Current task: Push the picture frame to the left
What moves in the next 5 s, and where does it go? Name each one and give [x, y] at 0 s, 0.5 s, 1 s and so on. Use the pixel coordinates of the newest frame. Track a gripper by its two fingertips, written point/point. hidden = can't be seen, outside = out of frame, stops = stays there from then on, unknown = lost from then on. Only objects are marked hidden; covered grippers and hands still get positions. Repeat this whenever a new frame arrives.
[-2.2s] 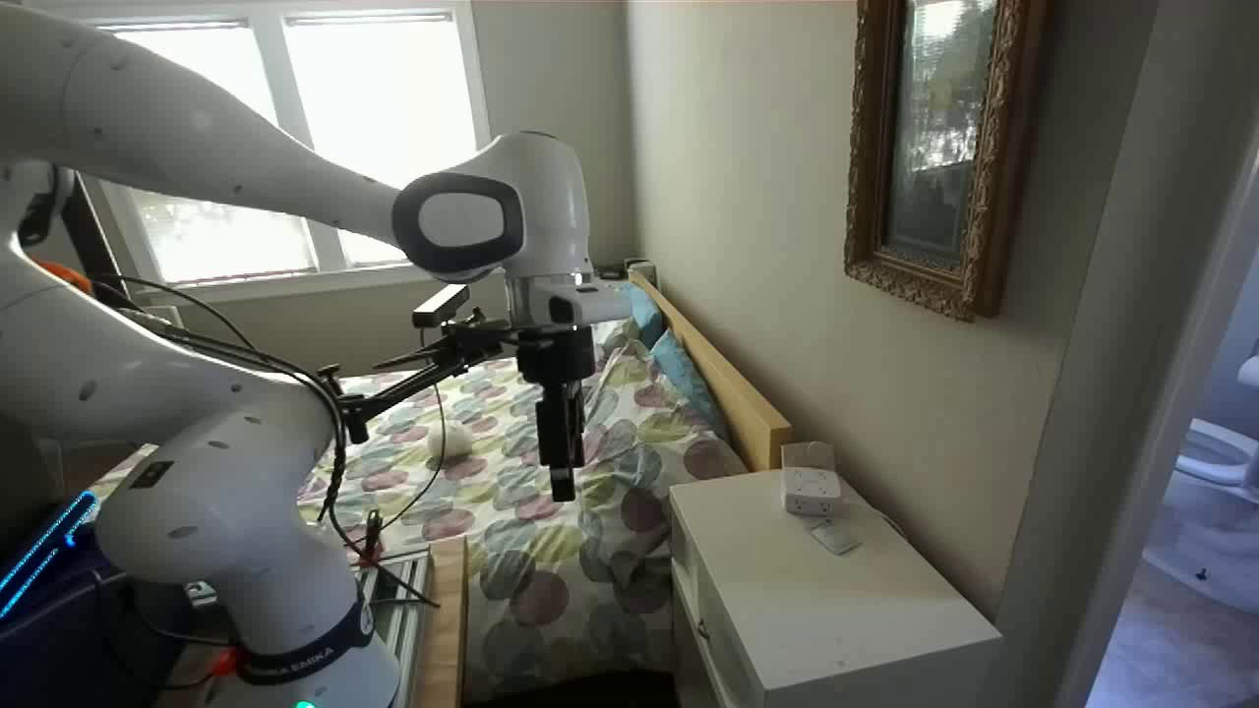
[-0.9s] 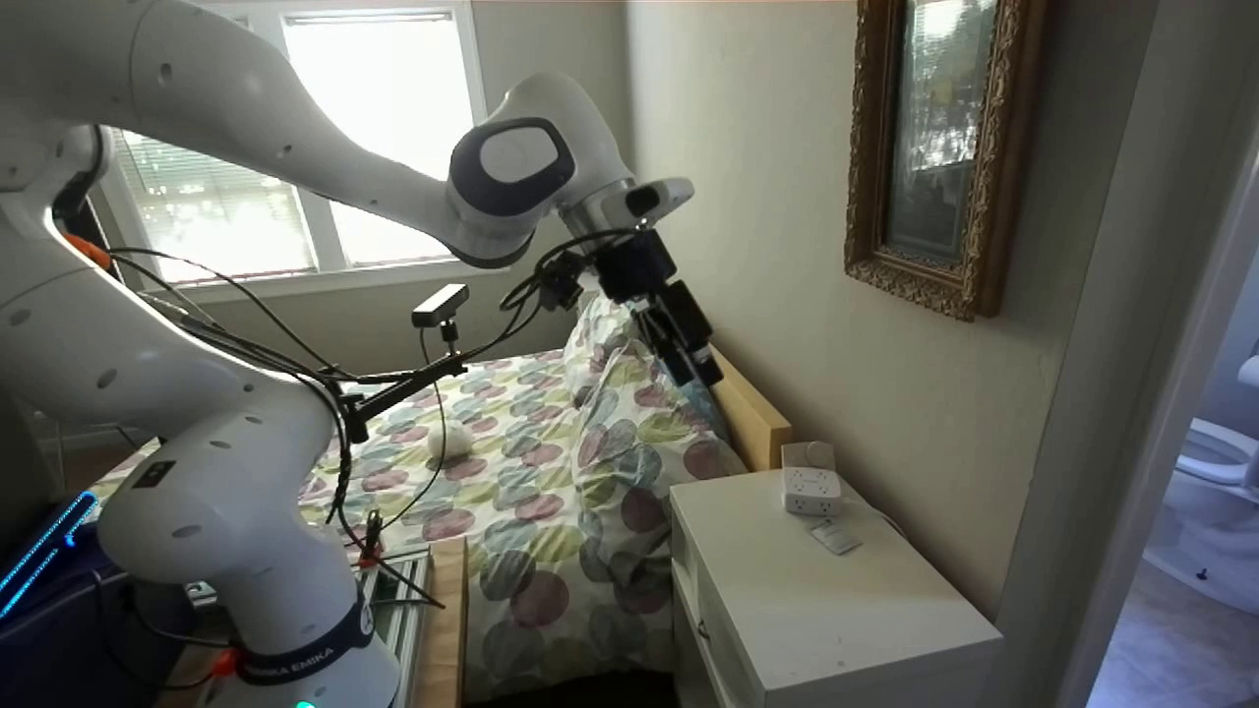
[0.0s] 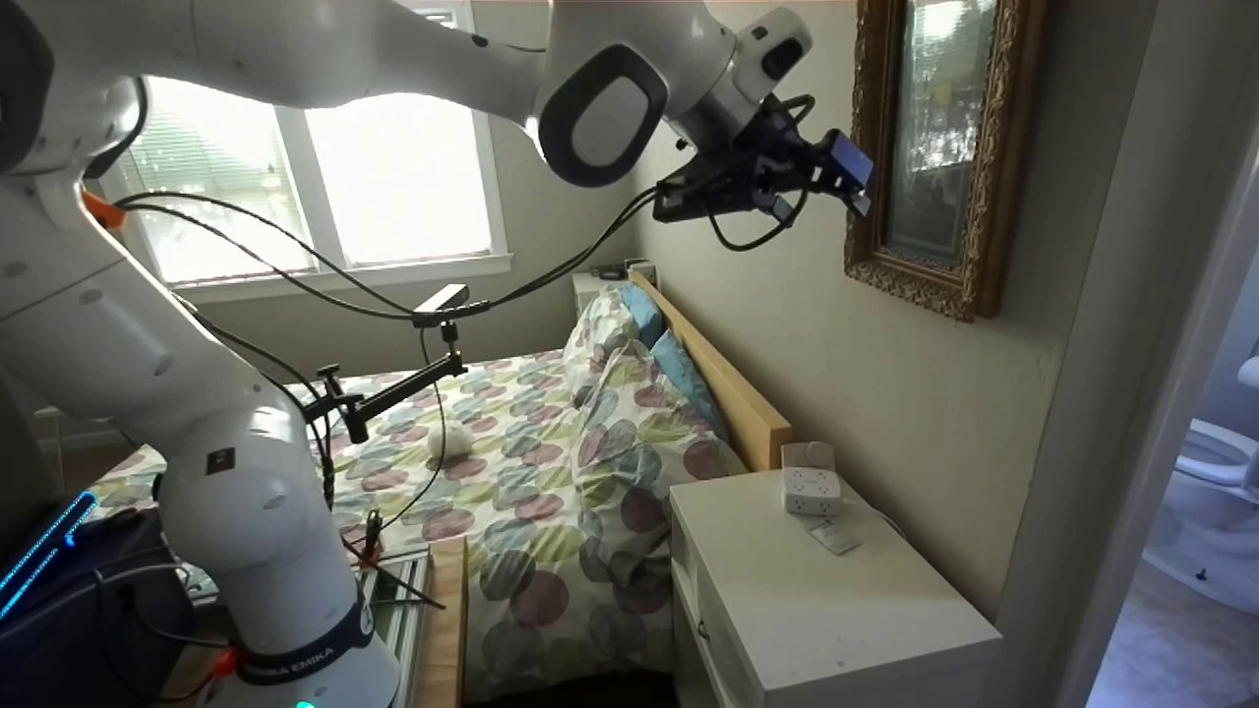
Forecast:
gripper: [866, 211]/[798, 222] [875, 199]/[805, 202] [890, 210]/[819, 212] [940, 200]/[858, 203] [968, 181]/[885, 180] [978, 207]/[900, 198] [990, 208]/[908, 204] [1002, 210]/[920, 205] [1001, 210]/[919, 206] [994, 232]/[915, 224] [993, 236]/[915, 232]

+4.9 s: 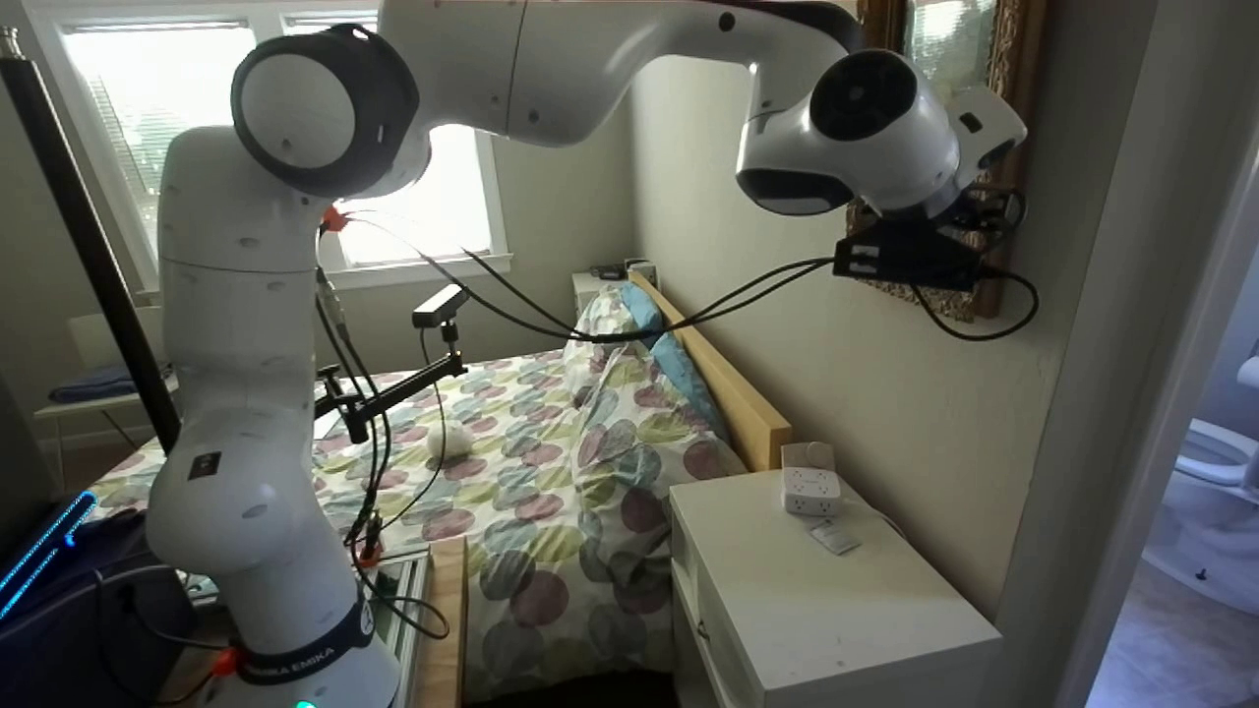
gripper: [992, 237]/[914, 232] [1003, 238]/[925, 236] [1002, 236]/[925, 234] [997, 235]/[922, 232] [995, 235]/[921, 232] [992, 236]/[918, 234] [976, 241]/[904, 240] [1026, 248]/[949, 244] [1016, 313]/[945, 299] [931, 333]/[873, 315] [795, 282]/[747, 260]

